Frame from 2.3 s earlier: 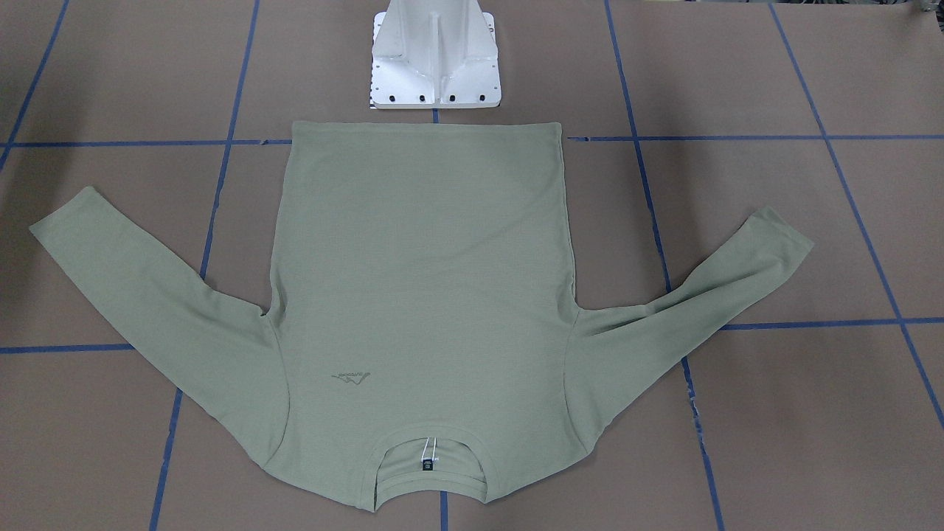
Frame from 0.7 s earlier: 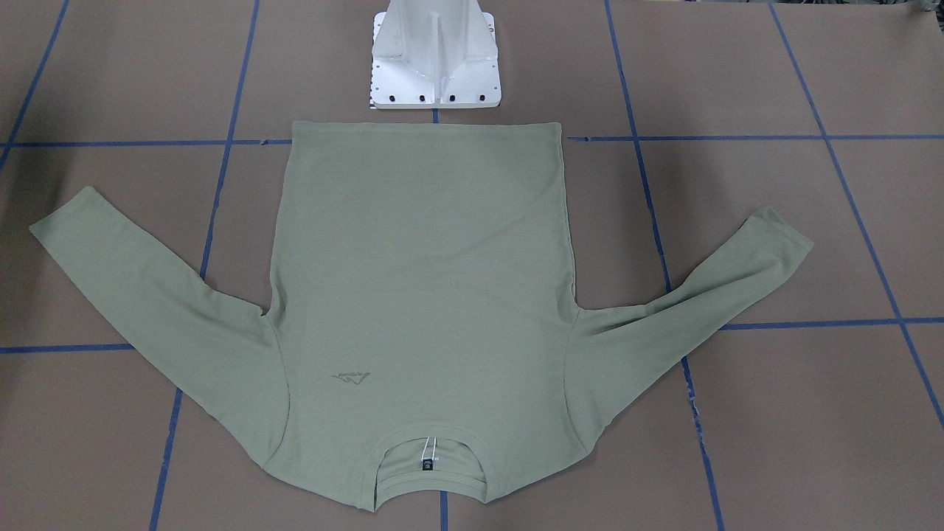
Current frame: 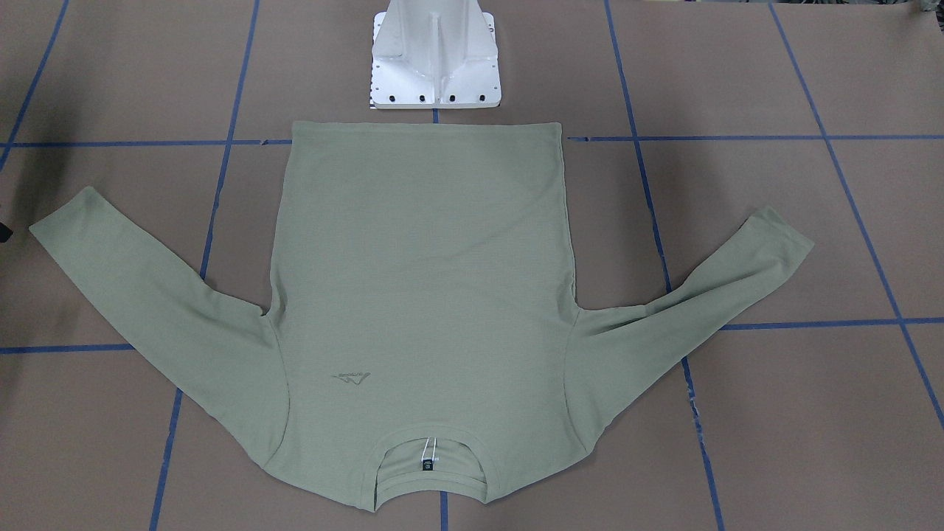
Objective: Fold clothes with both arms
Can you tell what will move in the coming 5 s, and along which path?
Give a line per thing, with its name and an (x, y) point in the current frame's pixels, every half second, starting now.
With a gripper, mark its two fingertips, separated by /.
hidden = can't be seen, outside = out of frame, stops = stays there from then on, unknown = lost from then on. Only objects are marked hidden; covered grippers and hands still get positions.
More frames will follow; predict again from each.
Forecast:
green long-sleeve shirt: (416, 308) (416, 308) (416, 308) (416, 308) (416, 308) (417, 308) (425, 310) (434, 311) (440, 311) (445, 311) (450, 311)
robot's right gripper: (4, 242)/outside (36, 235)/outside (52, 231)/(15, 236) (55, 229)/(21, 234) (46, 233)/(40, 234) (51, 232)/(49, 232) (71, 230)/(69, 230) (140, 245)/(138, 245) (263, 295)/(260, 295) (387, 356)/(384, 356) (468, 345)/(466, 345)

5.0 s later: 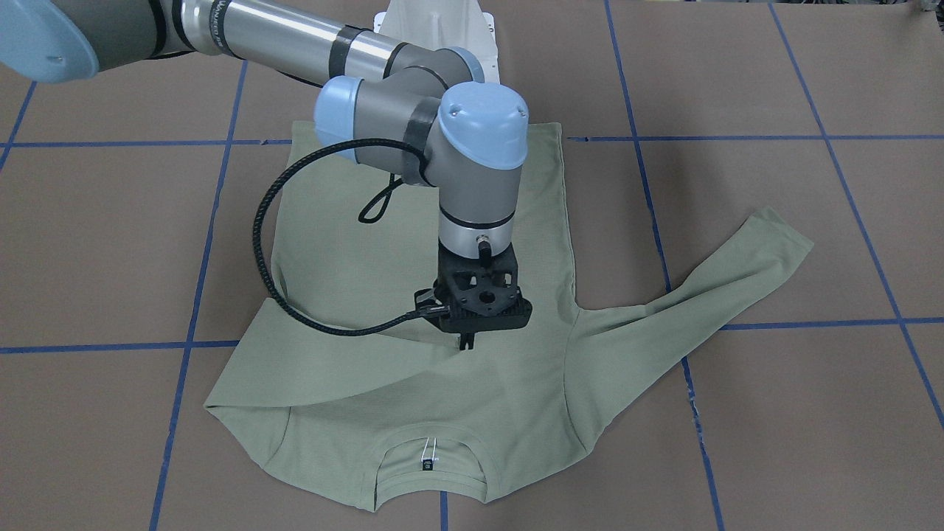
robot's left gripper: outside outside outside outside outside/(940, 234) (882, 243)/(835, 232) (816, 235)/(772, 224) (790, 222)/(748, 210) (785, 221)/(747, 212) (776, 221)/(754, 215) (763, 219)/(762, 218)
robot's right gripper: (472, 343)/(469, 343) (509, 324)/(506, 324) (537, 337)/(512, 340) (554, 343)/(493, 349) (448, 366)/(372, 373) (289, 359)/(208, 376) (263, 346)/(181, 364) (257, 339)/(176, 357) stops

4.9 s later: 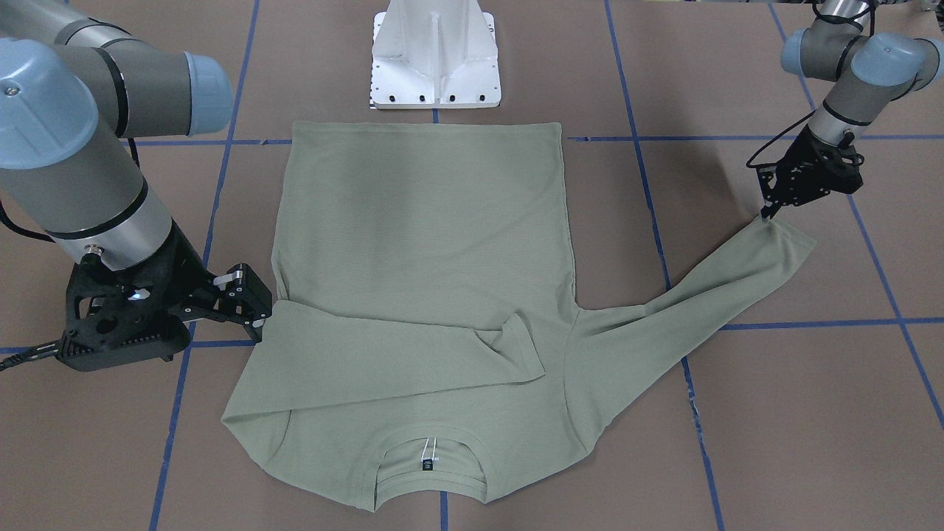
green long-sleeve shirt: (450, 311) (447, 312) (444, 313) (436, 313) (426, 313) stops
robot's left gripper: (764, 219)/(763, 218) (757, 238)/(756, 237) (721, 297)/(719, 297) (615, 317)/(613, 316) (492, 305)/(490, 304) (397, 284)/(396, 283) (336, 293)/(335, 293) (330, 292)/(305, 278) (396, 297)/(341, 269) (559, 309)/(505, 280) (662, 325)/(607, 291)
robot's right gripper: (258, 338)/(177, 355) (258, 338)/(177, 355) (258, 338)/(177, 355) (243, 341)/(161, 357) (117, 344)/(31, 360) (50, 338)/outside (49, 337)/outside (56, 337)/outside (151, 339)/(70, 355) (303, 338)/(230, 347) (396, 321)/(337, 328)

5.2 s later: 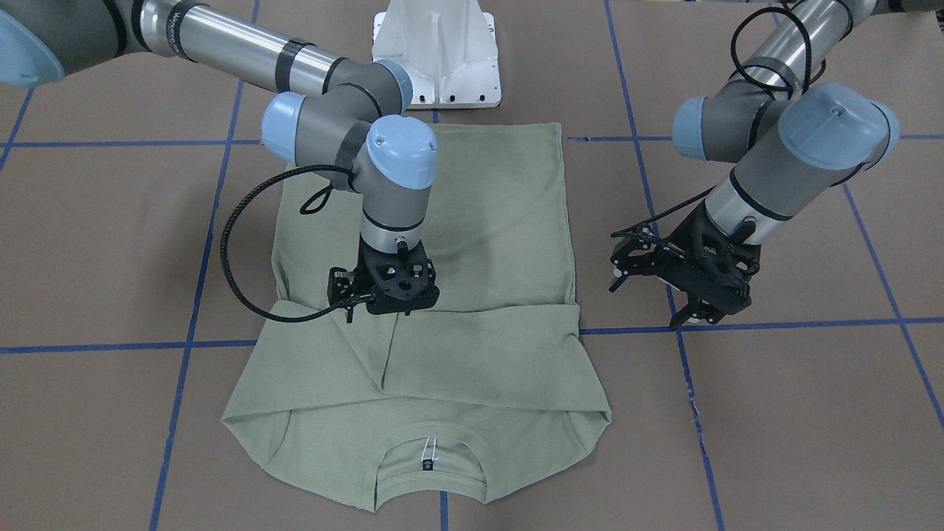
robot's left gripper: (668, 326)/(613, 291) (670, 326)/(615, 291) (670, 326)/(615, 291) (671, 327)/(616, 291) (671, 326)/(616, 291) (671, 325)/(616, 290) (670, 323)/(614, 288) (671, 323)/(615, 288) (679, 302)/(623, 271) (640, 206)/(590, 184) (574, 155)/(532, 141)
robot's right gripper: (404, 313)/(350, 320) (404, 307)/(361, 314) (403, 305)/(374, 309) (404, 302)/(378, 304) (396, 305)/(389, 305) (384, 319)/(383, 319) (302, 350)/(300, 350) (281, 359)/(278, 359) (327, 335)/(279, 340) (315, 221)/(262, 222) (333, 151)/(291, 152)

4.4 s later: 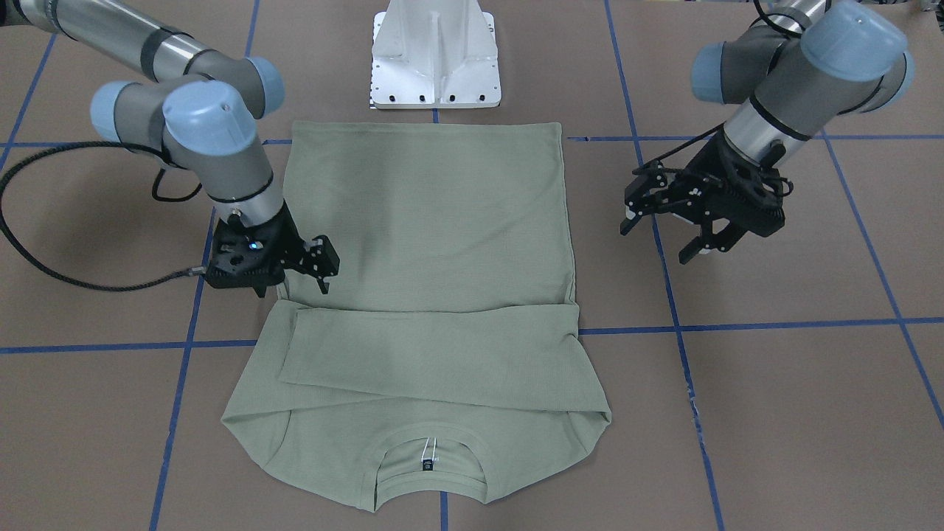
robot's left gripper: (663, 234)/(611, 209) (586, 165)/(542, 149) (565, 150)/(528, 141) (567, 144)/(533, 138) (569, 140)/(538, 136) (562, 140)/(540, 136) (559, 136)/(538, 132) (547, 133)/(545, 132) (536, 122)/(535, 121) stops
robot's right gripper: (318, 259)/(263, 261) (332, 165)/(287, 165) (331, 136)/(292, 140) (332, 135)/(292, 139) (331, 136)/(292, 140) (331, 136)/(292, 140) (331, 136)/(292, 140) (330, 137)/(291, 141) (323, 144)/(288, 143) (316, 145)/(288, 137) (321, 135)/(295, 128)

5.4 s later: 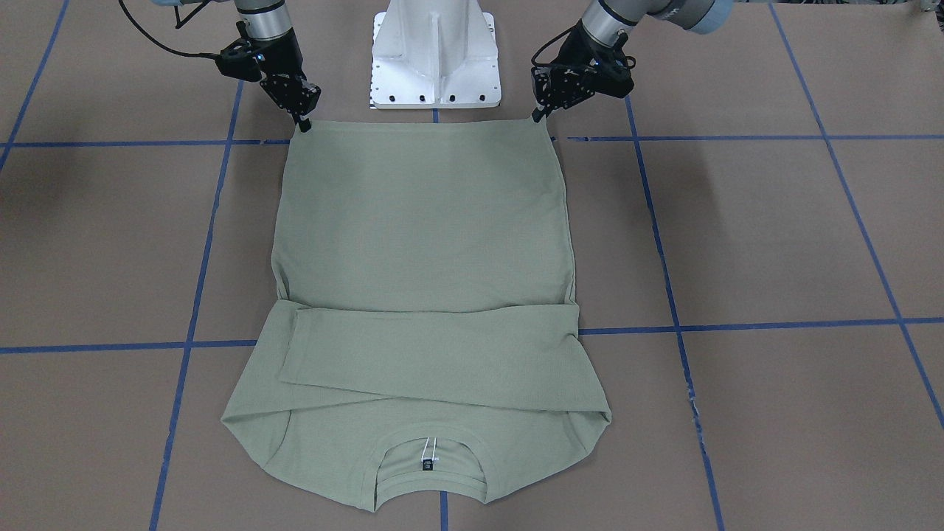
green long-sleeve shirt: (422, 311) (419, 302) (417, 261) (416, 219) (418, 248) (421, 277) (423, 305) stops
robot's left gripper: (536, 123)/(534, 123) (534, 104)/(532, 103) (544, 9)/(542, 9) (535, 78)/(533, 78) (574, 189)/(572, 189) (577, 278)/(575, 277) (574, 340)/(571, 340) (579, 348)/(577, 348) (589, 348)/(574, 345) (607, 297)/(556, 281) (579, 241)/(533, 226)
robot's right gripper: (308, 132)/(303, 131) (296, 96)/(294, 96) (279, 24)/(277, 23) (289, 50)/(285, 50) (288, 146)/(284, 146) (269, 289)/(265, 289) (260, 376)/(256, 376) (248, 385)/(245, 384) (266, 379)/(235, 374) (287, 372)/(228, 366) (287, 371)/(228, 367)

